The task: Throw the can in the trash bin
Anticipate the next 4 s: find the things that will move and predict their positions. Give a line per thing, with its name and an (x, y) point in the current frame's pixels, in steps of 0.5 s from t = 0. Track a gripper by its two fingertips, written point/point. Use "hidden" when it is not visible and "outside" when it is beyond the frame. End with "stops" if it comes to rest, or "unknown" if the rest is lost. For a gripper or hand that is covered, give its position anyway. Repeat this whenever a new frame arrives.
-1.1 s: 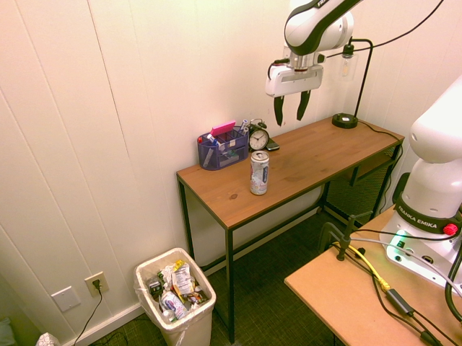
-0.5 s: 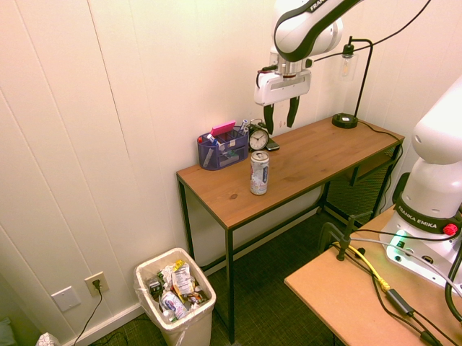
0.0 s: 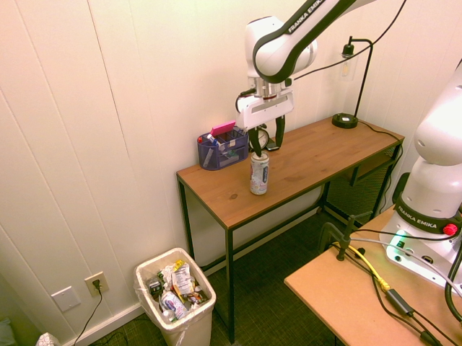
white beverage can: (259, 173) (259, 173) (259, 173) (259, 171) (248, 166) (201, 152) (188, 188) (176, 223) (169, 244)
robot gripper: (260, 156)/(278, 148) (254, 175)/(273, 164) (251, 179)/(271, 168) (257, 180)/(270, 172) (249, 175)/(259, 167) (200, 164)/(215, 154) (186, 188)/(201, 178) (171, 212)/(187, 201) (162, 227)/(179, 215)

